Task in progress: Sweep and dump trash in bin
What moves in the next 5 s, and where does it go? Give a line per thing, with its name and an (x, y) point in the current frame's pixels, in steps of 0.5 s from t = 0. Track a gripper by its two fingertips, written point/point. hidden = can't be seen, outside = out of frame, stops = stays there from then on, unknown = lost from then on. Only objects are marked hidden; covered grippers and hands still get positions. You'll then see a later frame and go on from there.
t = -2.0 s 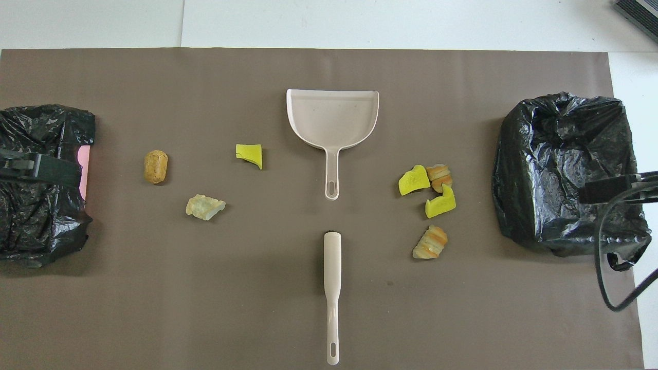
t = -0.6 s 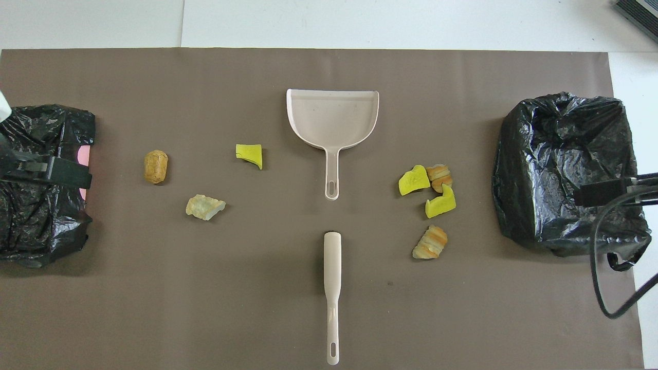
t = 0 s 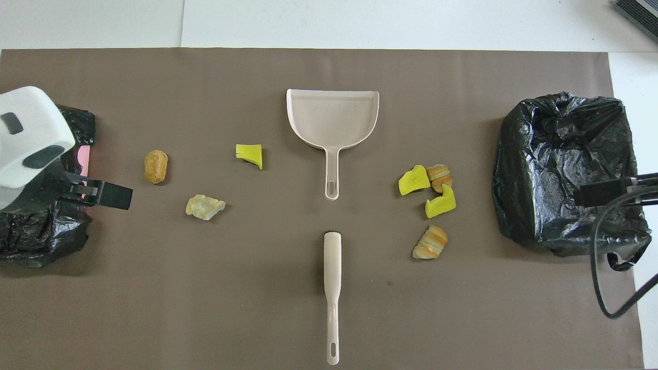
beige dustpan: (332, 132) (332, 132) (332, 132) (332, 132) (332, 132) (332, 132) (332, 132) (332, 131) (329, 135) (322, 152) (318, 180)
beige hand brush: (332, 296) (332, 296) (332, 296) (332, 296) (332, 296) (332, 296) (318, 289) (270, 265) (204, 223) (149, 207) (124, 205)
robot's left gripper: (126, 200)/(66, 191) (222, 234)/(168, 223) (302, 271)/(254, 263) (346, 302)/(305, 295) (347, 316)/(316, 311) (342, 314)/(321, 311) (328, 315)/(317, 314) (280, 278)/(269, 278) (209, 238)/(197, 239) (149, 221)/(136, 223) (130, 220)/(118, 221)
robot's right gripper: (642, 191)/(580, 197) (642, 191)/(580, 197) (615, 192)/(557, 198) (508, 168)/(462, 170) (423, 152)/(382, 147) (365, 160)/(326, 153) (354, 166)/(316, 164) (345, 172)/(320, 173) (342, 168)/(329, 170) (362, 170)/(351, 178) (380, 186)/(378, 199)

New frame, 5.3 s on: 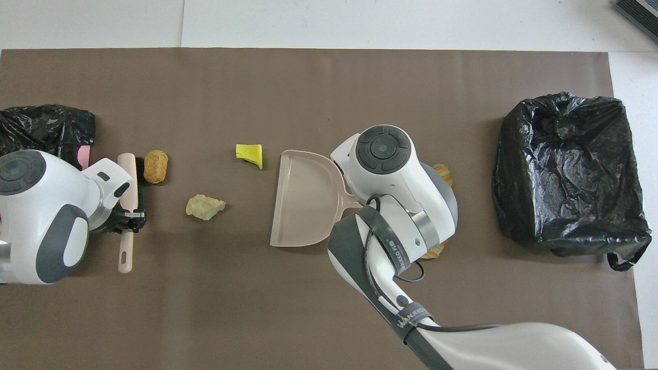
beige dustpan: (318, 200) (311, 196) (309, 194) (310, 194) (311, 194) (311, 194) (311, 194) (311, 194) (311, 194) (320, 188) (371, 158)
beige hand brush: (126, 212) (175, 228) (233, 234) (250, 225) (200, 201) (160, 177) (180, 173) (235, 192) (246, 198) (243, 206) (233, 236)
brown bread roll: (155, 166) (178, 163) (192, 164) (191, 168) (191, 168) (191, 168) (209, 170) (261, 196) (279, 207) (295, 205) (338, 173)
pale bread chunk: (205, 207) (220, 205) (258, 194) (285, 186) (287, 186) (287, 186) (287, 186) (295, 189) (303, 195) (318, 193) (365, 164)
yellow sponge piece: (250, 154) (250, 154) (250, 154) (250, 154) (250, 154) (250, 154) (250, 154) (275, 166) (287, 175) (303, 174) (351, 140)
robot's left gripper: (135, 228)/(124, 229) (174, 244)/(163, 245) (246, 246)/(236, 247) (269, 245)/(259, 245) (202, 212)/(191, 212) (158, 191)/(147, 192) (186, 191)/(176, 190) (238, 206)/(228, 203) (271, 225)/(261, 223) (245, 219)/(235, 218) (236, 251)/(225, 250)
robot's right gripper: (372, 195)/(371, 208) (363, 203)/(359, 215) (363, 203)/(359, 215) (364, 203)/(360, 215) (366, 204)/(362, 216) (366, 204)/(362, 216) (366, 204)/(362, 216) (366, 205)/(362, 217) (366, 205)/(362, 217) (367, 205)/(363, 217) (430, 181)/(423, 193)

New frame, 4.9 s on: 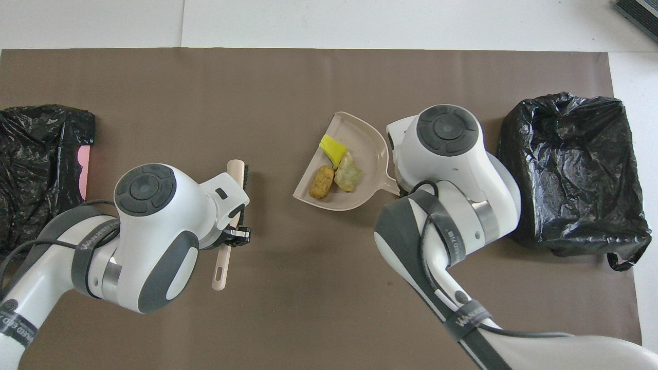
beige dustpan: (353, 166) (447, 128) (569, 134) (618, 164) (613, 169) (628, 167) (605, 161) (498, 140) (392, 140) (332, 148) (300, 150)
beige hand brush: (228, 224) (252, 283) (289, 325) (303, 335) stops
brown bread roll: (322, 182) (406, 144) (524, 154) (577, 190) (546, 202) (555, 200) stops
pale bread chunk: (347, 173) (437, 135) (557, 139) (605, 169) (577, 180) (577, 184) (588, 178) stops
yellow sponge piece: (333, 150) (424, 108) (538, 113) (577, 151) (551, 160) stops
robot's left gripper: (234, 240)/(223, 239) (260, 306)/(249, 307) (299, 352)/(289, 353) (312, 358)/(302, 359) (314, 356)/(300, 357) (332, 312)/(289, 313) (261, 221)/(211, 218) (173, 177)/(113, 173) (128, 164)/(65, 158) (100, 159)/(38, 152) (92, 161)/(29, 154)
robot's right gripper: (409, 187)/(404, 199) (520, 162)/(511, 175) (651, 166)/(643, 179) outside outside outside outside (565, 170)/(554, 186) (427, 193)/(413, 200) (339, 199)/(325, 200) (298, 198)/(285, 197)

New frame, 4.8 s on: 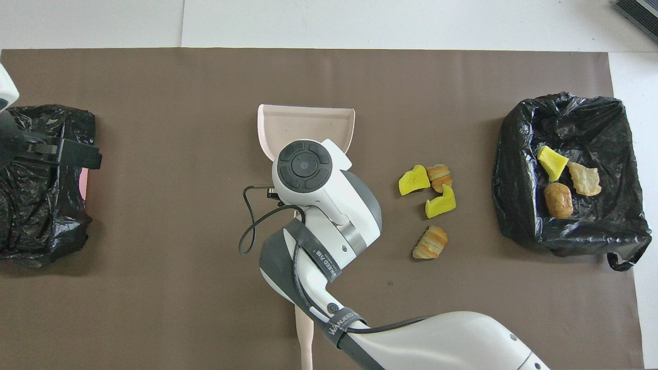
beige dustpan: (305, 148) (294, 152) (294, 154) (294, 154) (294, 154) (294, 154) (296, 153) (298, 152) (301, 145) (300, 168) (305, 199)
beige hand brush: (305, 332) (305, 332) (305, 332) (305, 332) (305, 332) (305, 332) (314, 330) (323, 327) (392, 298) (465, 243) (481, 203)
robot's left gripper: (94, 160)/(31, 153) (90, 161)/(27, 154) (89, 164)/(26, 157) (130, 156)/(70, 149) (246, 160)/(198, 156) (302, 186)/(263, 184) (307, 193)/(271, 191) (301, 195)/(284, 194) (295, 191)/(282, 188) (275, 208)/(264, 200) (258, 224)/(252, 211)
robot's right gripper: (308, 197)/(295, 196) (299, 200)/(284, 199) (329, 215)/(287, 218) (338, 292)/(293, 300) (331, 365)/outside outside outside outside (405, 335)/(392, 337) (477, 274)/(464, 276) (499, 228)/(487, 230)

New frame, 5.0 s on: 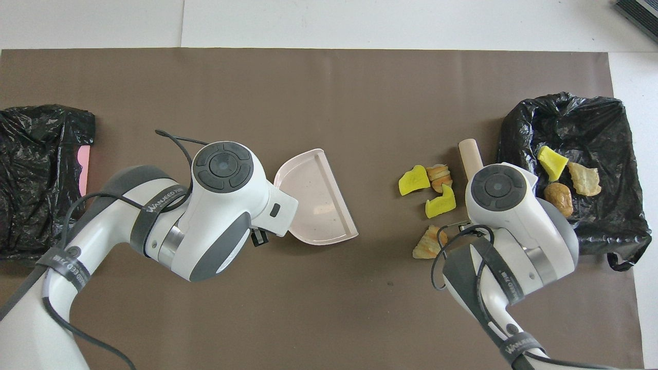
beige dustpan: (305, 201) (309, 207) (309, 210) (308, 215) (305, 224) (305, 235) (308, 239) (308, 239) (308, 239) (304, 235) (292, 220)
beige hand brush: (482, 199) (441, 209) (381, 222) (352, 224) (408, 230) (462, 268) (472, 275) (411, 273) (355, 273) (337, 269) (348, 276)
yellow sponge piece: (413, 181) (397, 188) (325, 205) (299, 217) (297, 225) (297, 237) (300, 240) (300, 240) (295, 240) (289, 237) (277, 221)
notched yellow sponge piece: (441, 202) (420, 210) hidden hidden (377, 240) (377, 240) (377, 240) (356, 238) (319, 242) (301, 242) (290, 226)
small striped croissant piece: (439, 177) (418, 182) (344, 193) (316, 195) (316, 201) (316, 212) (320, 216) (320, 216) (310, 215) (303, 212) (291, 197)
striped croissant piece: (431, 243) hidden hidden hidden hidden (431, 243) (431, 243) (384, 247) (335, 251) (315, 250) (304, 235)
robot's left gripper: (257, 225)/(253, 212) (261, 229)/(257, 216) (261, 232)/(257, 219) (259, 234)/(256, 221) (252, 236)/(251, 223) (253, 248)/(252, 235) (256, 253)/(255, 239) (256, 252)/(255, 239) (255, 252)/(254, 239) (253, 250)/(252, 237) (246, 239)/(245, 226)
robot's right gripper: (498, 226)/(486, 229) (456, 234)/(445, 236) (387, 255)/(376, 257) (343, 255)/(332, 256) (416, 265)/(404, 264) (469, 302)/(457, 301) (482, 312)/(470, 312) (422, 307)/(411, 307) (353, 309)/(342, 309) (332, 302)/(321, 302) (367, 311)/(355, 311)

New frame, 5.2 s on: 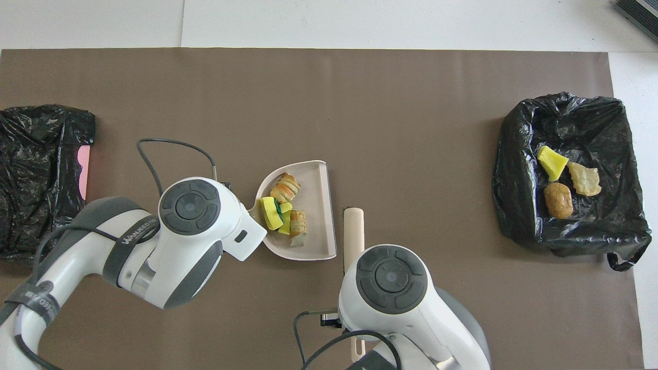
beige dustpan: (287, 212) (185, 172) (61, 148) (8, 174) hidden hidden hidden hidden (85, 135) (201, 128) (271, 132)
beige hand brush: (355, 282) (352, 302) (350, 311) stops
yellow sponge piece: (270, 213) (160, 172) hidden hidden hidden hidden hidden hidden hidden hidden hidden
notched yellow sponge piece: (284, 218) (179, 179) (49, 160) hidden hidden (2, 205) hidden hidden hidden hidden hidden
small striped croissant piece: (285, 188) (187, 146) (56, 123) hidden hidden (2, 173) (2, 173) (2, 173) hidden hidden (2, 173)
striped croissant piece: (298, 226) (195, 192) (66, 174) hidden (5, 202) (11, 203) (15, 203) (15, 203) (15, 203) hidden (15, 203)
robot's left gripper: (232, 225)/(231, 212) (119, 182)/(118, 166) outside outside outside outside outside outside (20, 176)/(10, 163) (171, 181)/(157, 173) (294, 179)/(280, 176)
robot's right gripper: (364, 321)/(351, 321) (359, 345)/(347, 346) (357, 349)/(346, 350) (359, 348)/(344, 349) (367, 297)/(325, 295) (416, 234)/(374, 232) (474, 194)/(428, 193) (539, 182)/(484, 175) (636, 183)/(573, 173) outside/(599, 185) (647, 185)/(587, 182)

